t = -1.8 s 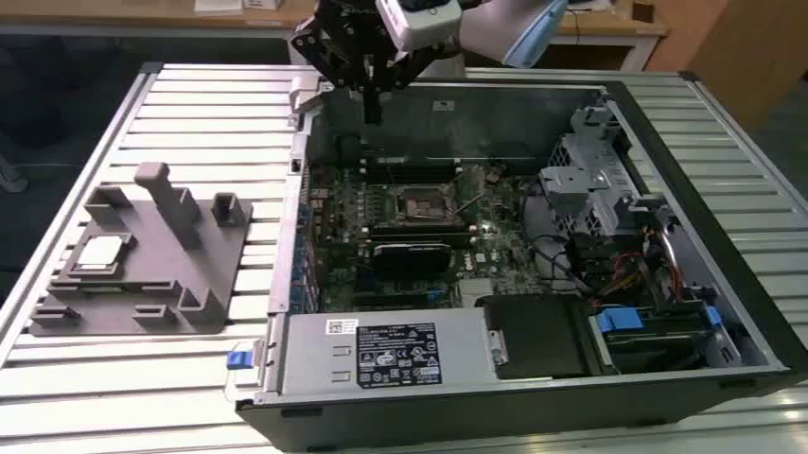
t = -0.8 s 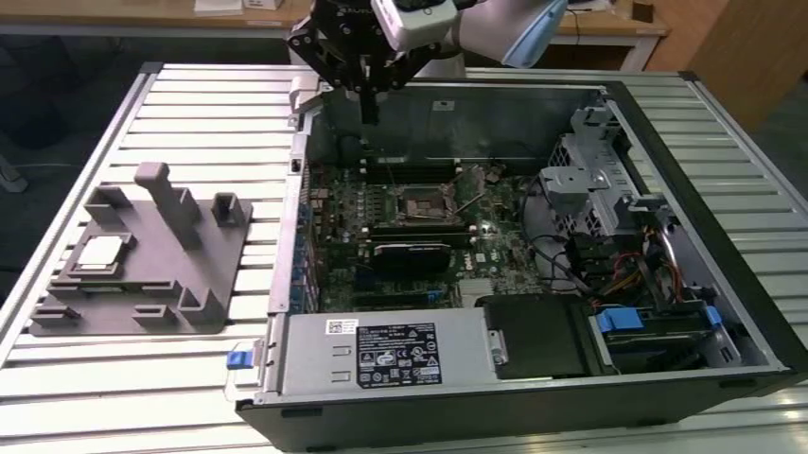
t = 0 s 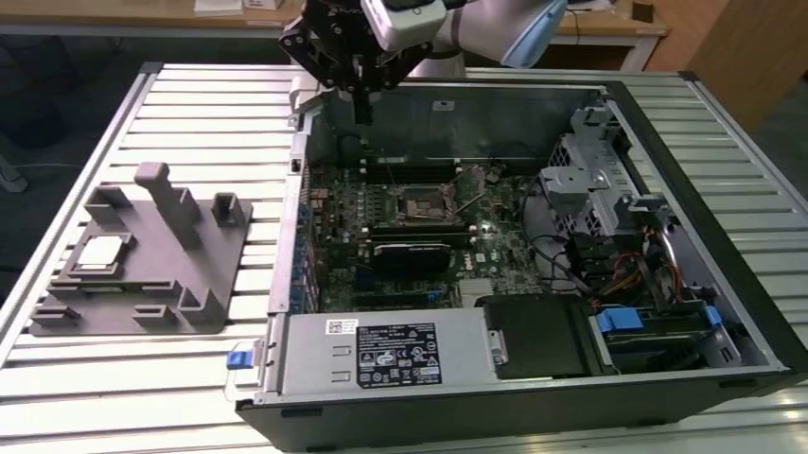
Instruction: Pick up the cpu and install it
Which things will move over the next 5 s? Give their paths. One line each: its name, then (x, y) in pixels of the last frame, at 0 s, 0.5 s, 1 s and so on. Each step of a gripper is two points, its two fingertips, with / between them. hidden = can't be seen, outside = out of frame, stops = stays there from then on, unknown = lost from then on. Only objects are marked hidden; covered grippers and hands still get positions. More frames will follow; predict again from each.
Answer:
gripper: (363, 118)/(363, 118) (358, 118)/(358, 118) (350, 118)/(350, 118) (342, 118)/(342, 118) (335, 118)/(335, 118) (328, 118)/(328, 118) (321, 118)/(320, 118) (314, 118)/(313, 118) (307, 118)/(306, 118) (300, 118)/(299, 118) (293, 119)/(293, 119)

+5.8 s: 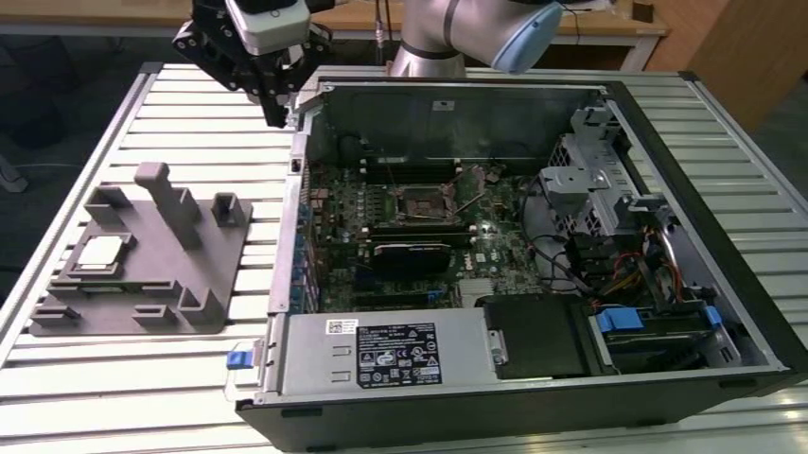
gripper: (279, 121)/(278, 121) (271, 122)/(270, 122) (263, 123)/(262, 123) (255, 123)/(254, 123) (246, 124)/(246, 124) (237, 125)/(236, 125) (228, 126)/(227, 126) (220, 127)/(220, 127) (211, 129)/(211, 129) (202, 132)/(202, 132) (194, 134)/(193, 134)

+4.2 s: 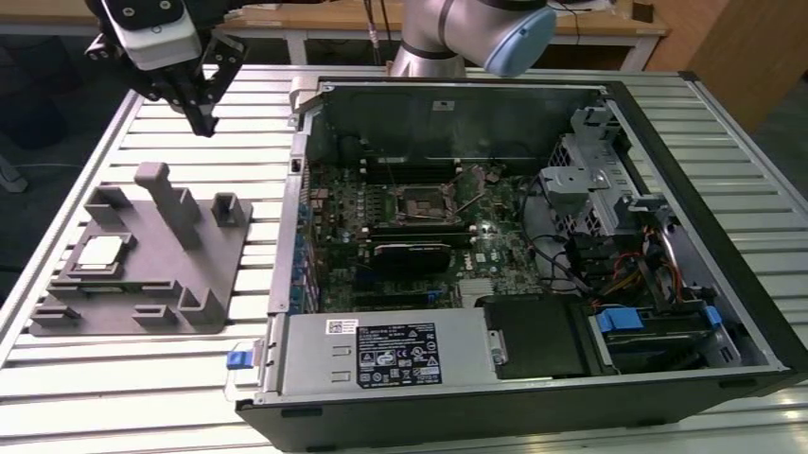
gripper: (208, 130)/(207, 130) (199, 133)/(199, 133) (190, 135)/(189, 135) (182, 137)/(181, 137) (174, 140)/(173, 140) (167, 141)/(166, 141) (159, 143)/(159, 143) (153, 145)/(152, 144) (146, 146)/(146, 146) (140, 148)/(140, 148) (134, 152)/(133, 152)

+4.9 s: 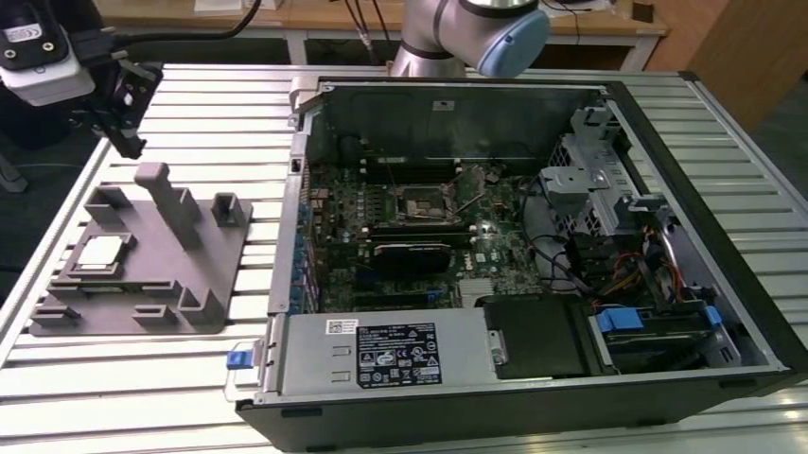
gripper: (135, 151)/(135, 151) (127, 154)/(126, 154) (117, 157)/(116, 157) (106, 159)/(106, 159) (98, 162)/(97, 162) (92, 166)/(91, 166) (89, 170)/(88, 170) (89, 175)/(88, 175) (87, 179)/(87, 179) stops

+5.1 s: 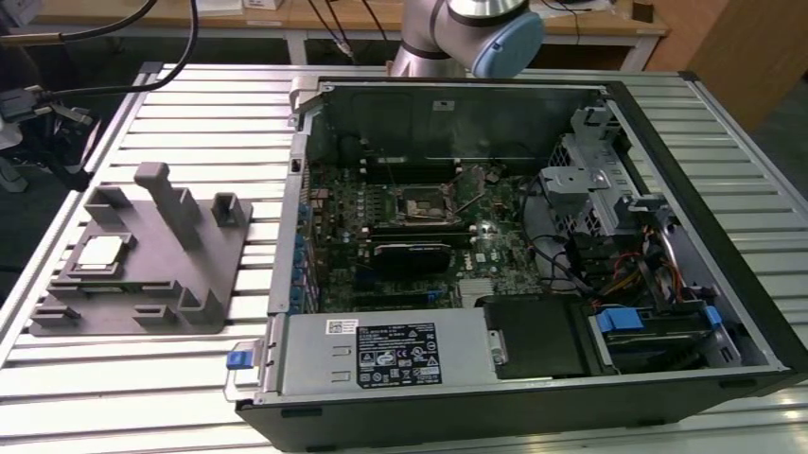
gripper: (83, 183)/(82, 183) (83, 184)/(82, 184) (81, 184)/(81, 184) (80, 186)/(79, 186) (79, 187)/(79, 187) (79, 188)/(79, 188) (80, 191)/(79, 191) (80, 194)/(80, 194) (79, 197)/(79, 197) (79, 200)/(79, 200) (80, 205)/(80, 205)

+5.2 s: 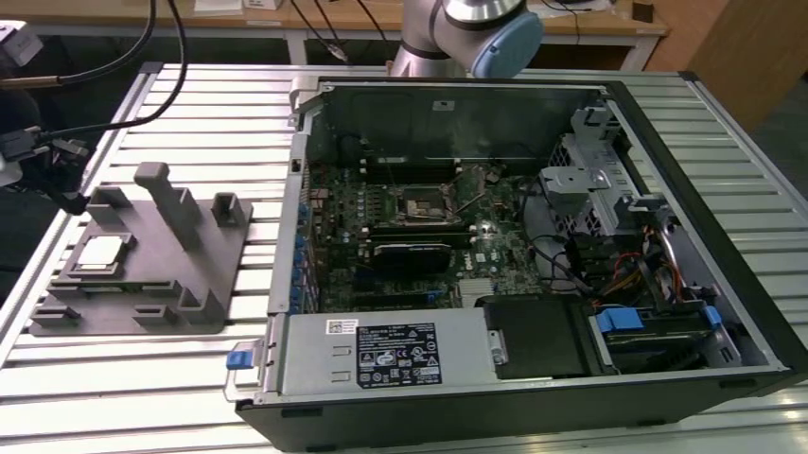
gripper: (80, 207)/(80, 207) (80, 211)/(80, 211) (81, 216)/(81, 216) (84, 220)/(83, 220) (85, 224)/(85, 224) (85, 228)/(84, 228) (88, 232)/(88, 232) (93, 238)/(93, 238) (94, 240)/(93, 240) (96, 243)/(96, 243) (98, 245)/(97, 245)

